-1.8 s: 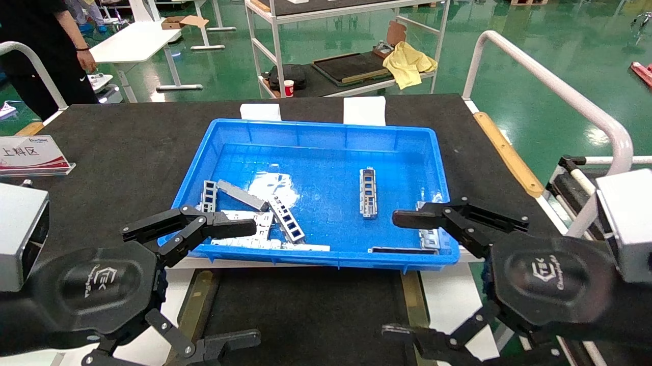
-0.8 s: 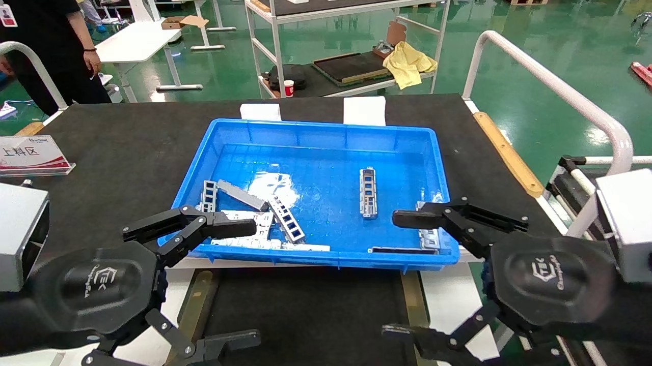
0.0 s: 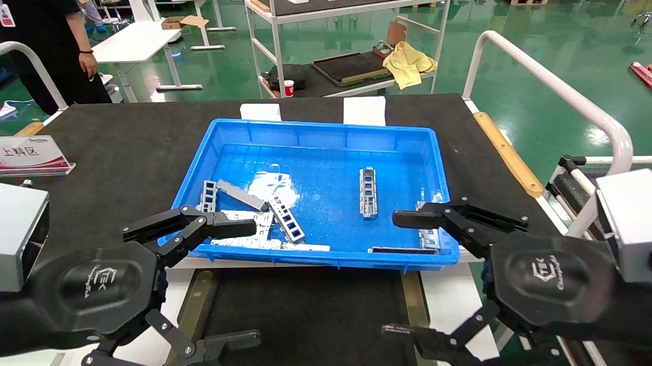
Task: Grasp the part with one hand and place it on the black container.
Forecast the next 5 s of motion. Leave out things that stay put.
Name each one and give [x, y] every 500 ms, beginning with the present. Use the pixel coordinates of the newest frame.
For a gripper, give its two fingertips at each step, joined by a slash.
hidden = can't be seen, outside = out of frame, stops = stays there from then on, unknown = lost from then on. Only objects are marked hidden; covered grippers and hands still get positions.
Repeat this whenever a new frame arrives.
grey slotted metal part: [368, 192] [368, 192] [368, 192] [368, 192] [368, 192] [368, 192] [368, 192] [368, 192] [374, 190] [372, 182] [387, 168]
robot's left gripper: [235, 315]/[234, 228] [282, 260]/[270, 196] [332, 205]/[310, 166] [360, 198]/[335, 169] [360, 206]/[334, 181] [358, 214]/[331, 191] [361, 213]/[334, 191] [358, 212]/[336, 195] [350, 212]/[340, 204] [346, 202]/[341, 199] [346, 179]/[342, 176]
robot's right gripper: [403, 340]/[402, 221] [403, 340]/[402, 221] [403, 340]/[402, 221] [403, 340]/[402, 221] [403, 340]/[402, 221] [403, 340]/[402, 221] [401, 337]/[401, 222] [391, 320]/[393, 232] [381, 292]/[383, 252] [379, 276]/[380, 266] [379, 274]/[380, 268]

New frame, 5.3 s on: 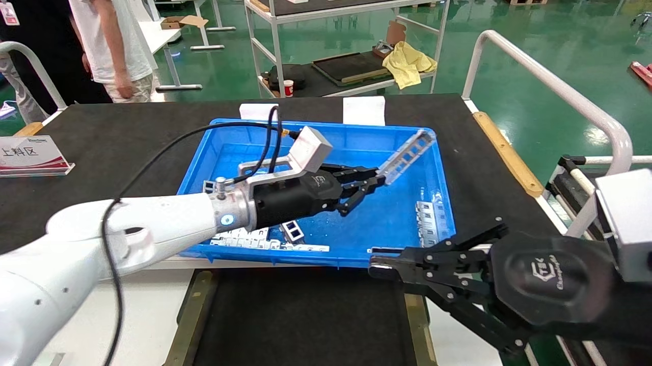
grey slotted metal part: [405, 158] [410, 214] [369, 314] [350, 357] [337, 330] [329, 322] stops
robot's left gripper: [364, 177]/[361, 173] [353, 228]/[351, 221] [305, 328]/[304, 321] outside [301, 358]/[298, 355] [303, 352]/[299, 351] [300, 350]/[296, 349] [300, 352]/[296, 352] [302, 356]/[297, 356] [306, 360]/[295, 358] outside
robot's right gripper: [379, 274]/[380, 268] [379, 274]/[380, 268] [379, 274]/[380, 268] [379, 274]/[380, 268] [379, 274]/[380, 268] [379, 274]/[380, 268] [379, 274]/[380, 268] [379, 274]/[380, 268] [379, 275]/[380, 268] [381, 288]/[382, 256] [389, 316]/[391, 235]

